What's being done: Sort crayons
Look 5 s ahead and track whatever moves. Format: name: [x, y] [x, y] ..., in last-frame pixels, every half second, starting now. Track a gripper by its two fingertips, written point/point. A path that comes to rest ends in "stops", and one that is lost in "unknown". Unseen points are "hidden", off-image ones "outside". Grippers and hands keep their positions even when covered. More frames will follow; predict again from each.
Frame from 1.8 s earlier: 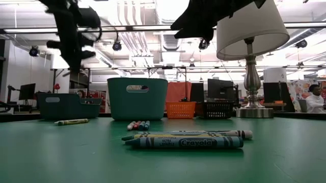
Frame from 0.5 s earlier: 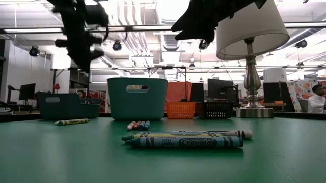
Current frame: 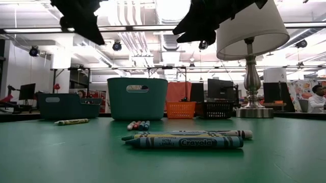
white crayon: [69, 122] [69, 122] [69, 122] [69, 122] [69, 122] [67, 122] [65, 122] [86, 82] [110, 39] [129, 10] [140, 7]
robot's left gripper: [100, 44]/[102, 44] [89, 50]/[89, 47] [73, 76]/[74, 76] [66, 101]/[69, 101] [71, 108]/[76, 108] [69, 119]/[75, 120] [68, 124]/[72, 125] [75, 110]/[75, 110] [129, 19]/[129, 19] outside outside
robot's right gripper: [174, 34]/[177, 41] [173, 33]/[177, 41] [174, 33]/[177, 41] [173, 31]/[176, 39] [173, 31]/[176, 39] [173, 31]/[176, 39] [173, 31]/[176, 39] [174, 37]/[177, 45] [164, 44]/[167, 49] outside/[152, 3] outside

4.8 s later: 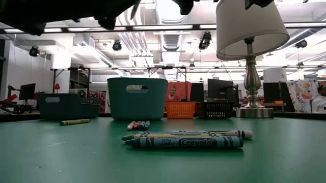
white crayon: [136, 7] [147, 6] [154, 5] [161, 12] [187, 46] [208, 84] hidden hidden hidden hidden hidden
robot's left gripper: outside outside outside [157, 3]/outside [135, 18]/[136, 14] [129, 15]/[130, 10] [129, 16]/[130, 11] [112, 43]/[114, 39] [69, 89]/[74, 90] [69, 107]/[74, 109] [71, 118]/[76, 119]
robot's right gripper: outside outside outside outside [184, 48]/[184, 48] [206, 83]/[206, 83] [205, 85]/[209, 85] [196, 78]/[201, 78] [186, 66]/[191, 67] stops

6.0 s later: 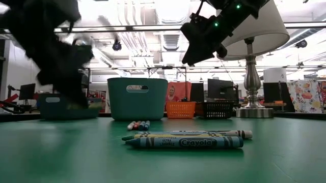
yellow-green crayon: [84, 106] hidden hidden hidden [125, 1] [133, 16] [146, 42] [143, 60] [135, 69] hidden hidden
robot's left gripper: [84, 109]/[85, 109] [124, 6]/[124, 6] outside outside outside [120, 11]/[122, 6] [99, 25]/[103, 20] [97, 24]/[101, 20] [95, 24]/[100, 19] [96, 25]/[100, 20] [97, 27]/[102, 23]
robot's right gripper: [184, 63]/[188, 64] [163, 33]/[166, 37] outside outside outside [132, 14]/[132, 14] [150, 52]/[150, 52] [138, 50]/[138, 50] [136, 80]/[136, 80] [136, 91]/[139, 91] [136, 74]/[141, 75]

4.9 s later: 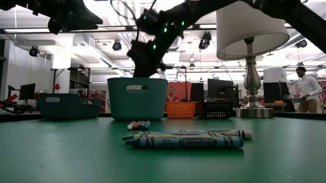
green crayon: hidden hidden hidden hidden hidden hidden hidden hidden [303, 89] [209, 55] [154, 43]
robot's left gripper: [97, 26]/[101, 22] [99, 30]/[104, 26] [102, 29]/[106, 26] [104, 29]/[108, 26] [106, 31]/[110, 28] [109, 36]/[113, 33] [109, 36]/[113, 33] [109, 36]/[113, 33] [108, 34]/[112, 29] [101, 13]/[102, 2] outside
robot's right gripper: [135, 81]/[140, 81] [149, 48]/[151, 50] [220, 58]/[215, 64] outside outside outside outside outside [315, 94]/[315, 94] [205, 51]/[204, 51] [152, 36]/[152, 36]

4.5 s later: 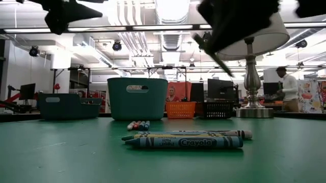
green crayon: [213, 55] [158, 43] [142, 22] [139, 24] hidden hidden hidden hidden hidden hidden hidden
robot's left gripper: [102, 14]/[103, 4] outside [111, 1]/outside outside outside outside outside outside [103, 3]/outside [116, 14]/outside [125, 64]/[132, 50]
robot's right gripper: [210, 53]/[210, 53] [156, 38]/[156, 38] [139, 10]/[139, 10] [147, 15]/[147, 15] [132, 49]/[132, 49] [140, 73]/[140, 73] [138, 72]/[141, 72] [145, 46]/[146, 47] [171, 24]/[170, 27] [215, 17]/[215, 20] [286, 25]/[283, 28]

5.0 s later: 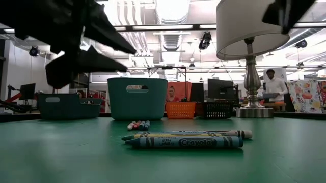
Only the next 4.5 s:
white crayon: [131, 126] [131, 126] [131, 126] [131, 126] [131, 126] [127, 126] [117, 125] [123, 90] hidden [124, 2]
red-orange crayon: [137, 125] [137, 125] [137, 125] [137, 125] [138, 125] [145, 125] [153, 125] stops
blue crayon: [142, 126] [142, 126] [142, 126] [142, 126] [145, 125] [160, 125] [187, 125] [204, 124] [203, 124] [201, 125]
blue crayon: [147, 125] [147, 125] [147, 125] [147, 125] [149, 125] [165, 125] [191, 124] [210, 124] [211, 124] [206, 124]
robot's left gripper: [126, 67]/[133, 53] [124, 94]/[134, 83] [112, 117]/[123, 112] [121, 109]/[133, 104] [121, 118]/[133, 115] [122, 124]/[134, 123] [119, 126]/[123, 126] [120, 108]/[120, 108] outside outside
robot's right gripper: [291, 27]/[288, 30] outside [306, 69]/[304, 69] [303, 68]/[300, 69] [299, 68]/[297, 68] [299, 68]/[297, 69] [296, 70]/[294, 70] [287, 74]/[285, 75] [224, 22]/[222, 23] outside

